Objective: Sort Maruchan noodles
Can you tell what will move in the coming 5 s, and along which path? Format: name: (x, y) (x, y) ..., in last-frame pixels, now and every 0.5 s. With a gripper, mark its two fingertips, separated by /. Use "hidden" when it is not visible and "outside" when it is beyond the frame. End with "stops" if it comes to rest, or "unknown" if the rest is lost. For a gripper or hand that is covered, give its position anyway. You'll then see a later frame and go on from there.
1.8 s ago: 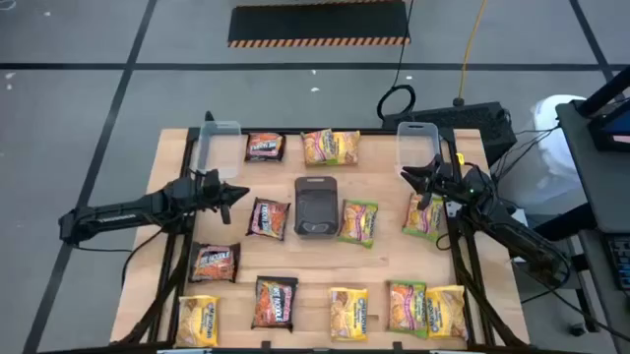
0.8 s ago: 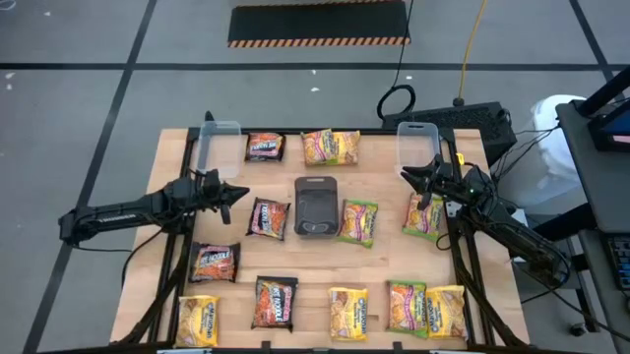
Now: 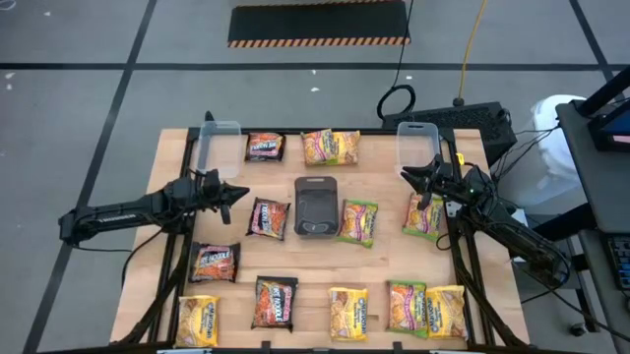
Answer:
robot's right gripper: (400, 174)/(402, 170) (400, 174)/(402, 170) (401, 171)/(402, 168) (402, 172)/(403, 168) (410, 154)/(412, 150) (390, 149)/(392, 145) (377, 183)/(378, 178) (371, 201)/(371, 197) stops

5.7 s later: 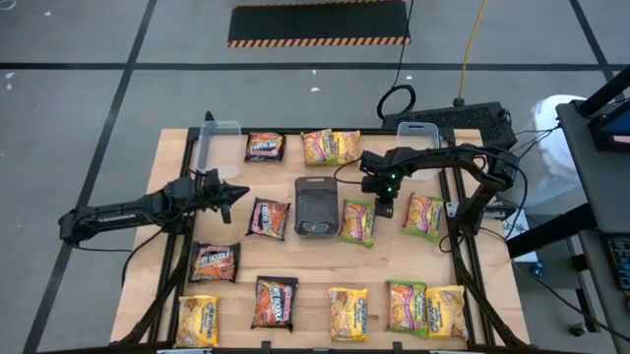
green and pink noodle packet: (358, 222) (358, 222) (358, 222) (358, 222) (358, 222) (359, 222) (360, 219) (360, 212) (361, 189) (360, 170) (368, 155)
robot's right gripper: (377, 210)/(378, 206) (378, 202)/(378, 198) (373, 202)/(373, 198) (370, 202)/(371, 198) (368, 207)/(369, 203) (366, 206)/(366, 203) (361, 201)/(361, 201) (362, 189)/(362, 189) (371, 172)/(371, 172) (373, 160)/(373, 160) (375, 141)/(375, 141)

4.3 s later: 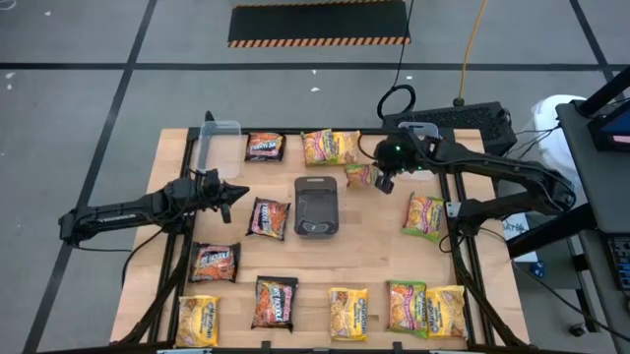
green and pink noodle packet: (361, 175) (359, 162) (380, 143) (401, 135) (417, 142) (418, 151) (411, 158) stops
robot's right gripper: (373, 164)/(373, 164) (370, 150)/(370, 150) (387, 128)/(387, 128) (416, 120)/(416, 120) (434, 128)/(434, 128) (433, 136)/(433, 136) (421, 144)/(421, 144) (422, 149)/(422, 149) stops

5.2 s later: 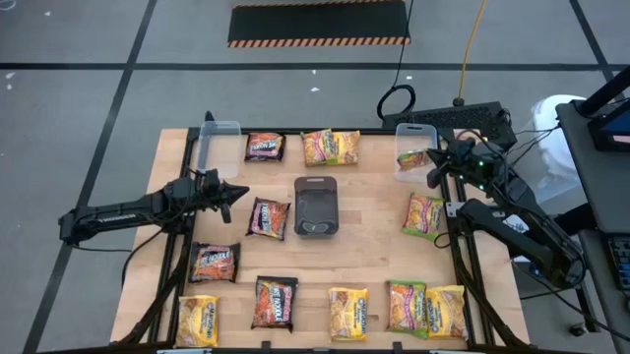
green and pink noodle packet: (414, 159) (411, 162) (407, 162) (403, 162) (400, 162) (403, 160) (406, 157) (409, 152) (404, 153) (400, 158) (398, 165)
robot's right gripper: (426, 150)/(426, 150) (422, 152)/(422, 152) (420, 150)/(420, 150) (418, 150)/(418, 150) (410, 153)/(410, 153) (414, 150)/(414, 150) (419, 147)/(419, 147) (424, 141)/(424, 141) (419, 137)/(419, 137) (413, 141)/(413, 141) (411, 151)/(411, 151)

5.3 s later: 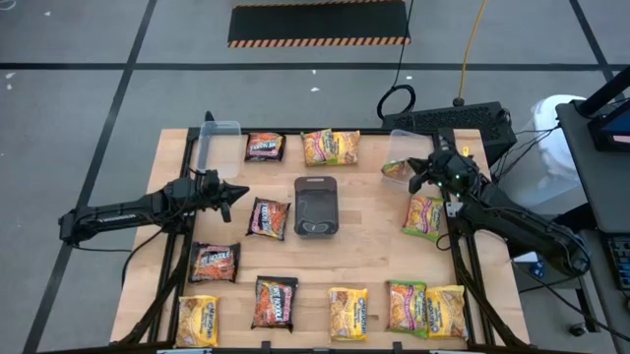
green and pink noodle packet: (397, 169) (393, 173) (389, 176) (388, 177) stops
robot's right gripper: (407, 159)/(407, 159) (405, 171)/(405, 171) (402, 174)/(402, 174) (398, 177)/(398, 177) (397, 179)/(397, 179) (396, 182)/(396, 181) (395, 181)/(397, 178) (392, 176)/(393, 173) (391, 201)/(391, 200) (386, 218)/(386, 218) (383, 208)/(383, 208)

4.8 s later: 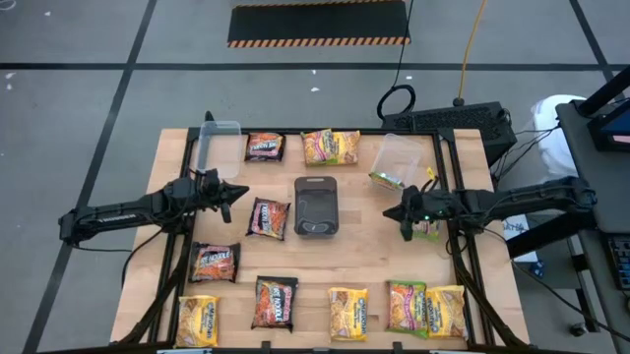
green and pink noodle packet: (387, 181) (387, 181) (387, 181) (390, 180) (396, 176) (401, 171) stops
robot's right gripper: (383, 213)/(383, 213) (385, 205)/(385, 205) (391, 195)/(391, 195) (397, 189)/(397, 189) (406, 184)/(406, 184) (411, 178)/(411, 178) (402, 179)/(402, 179) (399, 179)/(399, 179) (401, 217)/(401, 217) (407, 265)/(407, 265) (417, 276)/(418, 275)

